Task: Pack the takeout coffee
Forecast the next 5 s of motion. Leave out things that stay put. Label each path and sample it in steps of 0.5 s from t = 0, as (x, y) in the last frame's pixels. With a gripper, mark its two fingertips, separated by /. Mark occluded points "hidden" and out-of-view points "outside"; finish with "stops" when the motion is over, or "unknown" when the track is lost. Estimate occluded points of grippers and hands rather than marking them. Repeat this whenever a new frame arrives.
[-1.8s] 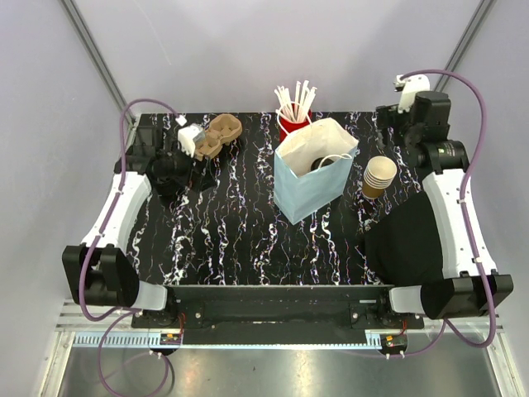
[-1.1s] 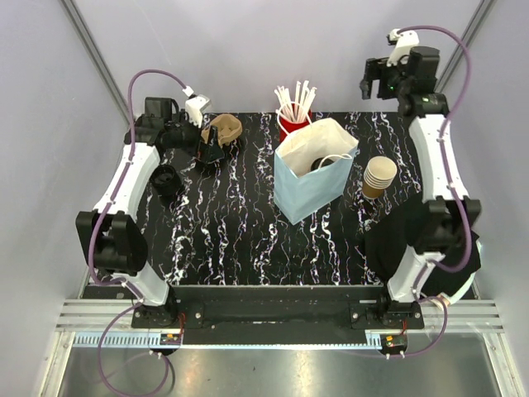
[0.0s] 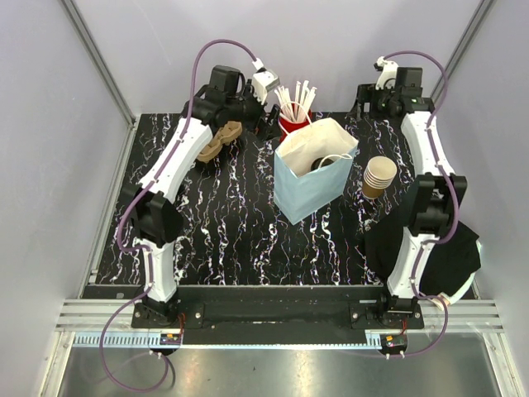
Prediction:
light blue paper bag: (314, 169) (314, 169) (313, 170) (311, 171) (302, 172) (281, 173) (266, 174) (262, 175) stops
robot's left gripper: (267, 116)/(283, 133) (277, 128)/(290, 144) (281, 140)/(287, 147) (284, 142)/(284, 142) (273, 144)/(273, 144) (253, 146)/(253, 146) (239, 146)/(239, 146) (234, 141)/(239, 148) (237, 136)/(244, 146) stops
robot's right gripper: (350, 113)/(372, 111) (352, 122)/(375, 118) (353, 127)/(375, 123) (353, 126)/(376, 122) (353, 121)/(376, 117) (346, 103)/(365, 101) (316, 90)/(331, 87) (308, 95)/(319, 94) (304, 101)/(313, 99) (303, 104)/(307, 103) (303, 109)/(310, 107)

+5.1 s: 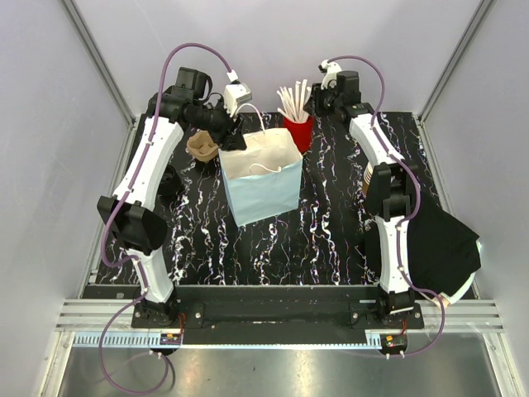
white wrapped straw: (307, 110) (307, 109) (310, 107) (314, 97) (317, 84) (307, 93) (287, 120) (265, 144) (249, 150) (246, 157) (243, 168)
robot's left gripper: (239, 136)/(246, 147) (239, 137)/(246, 148) (238, 134)/(246, 145) (235, 130)/(243, 143) (216, 128)/(229, 139) (195, 134)/(209, 143) (189, 138)/(205, 148) (185, 141)/(201, 151) (183, 141)/(199, 151) stops
robot's right gripper: (303, 107)/(310, 106) (306, 107)/(309, 106) (311, 101)/(312, 100) (319, 72)/(320, 72) (319, 59)/(321, 59) (310, 76)/(311, 75) (291, 115)/(291, 113) (260, 132)/(261, 130) (241, 132)/(241, 131) (233, 140)/(233, 139) (235, 149)/(235, 146)

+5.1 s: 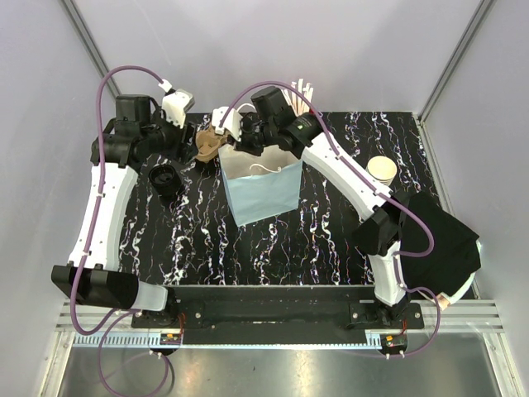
white wrapped straw: (243, 169) (240, 178) (241, 182) (241, 182) (241, 182) (241, 182) (241, 182) hidden hidden hidden hidden
robot's left gripper: (180, 142)/(197, 151) (179, 142)/(196, 151) (178, 140)/(199, 152) (191, 138)/(209, 151) (212, 141)/(228, 154) (221, 143)/(236, 157) (223, 143)/(238, 157) (224, 144)/(239, 158) (225, 142)/(240, 155) (226, 126)/(244, 140) (184, 106)/(211, 124)
robot's right gripper: (235, 149)/(235, 146) (234, 155)/(235, 143) (243, 121)/(252, 102) (293, 124)/(306, 111) (294, 130)/(306, 121) (291, 135)/(302, 127) (292, 141)/(298, 138) (293, 140)/(297, 137) (303, 138)/(307, 135) (309, 144)/(332, 130) (338, 145)/(371, 124)

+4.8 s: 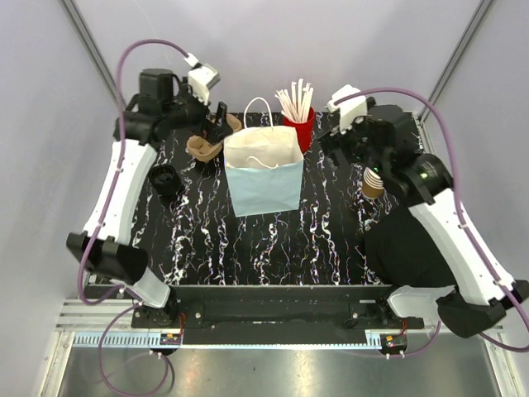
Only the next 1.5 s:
robot's left gripper: (209, 113)/(232, 130) (140, 117)/(175, 129) (105, 128)/(146, 135) (81, 129)/(130, 136)
robot's right gripper: (326, 147)/(357, 126) (354, 142)/(390, 122) (388, 133)/(434, 117) (407, 127)/(458, 114)

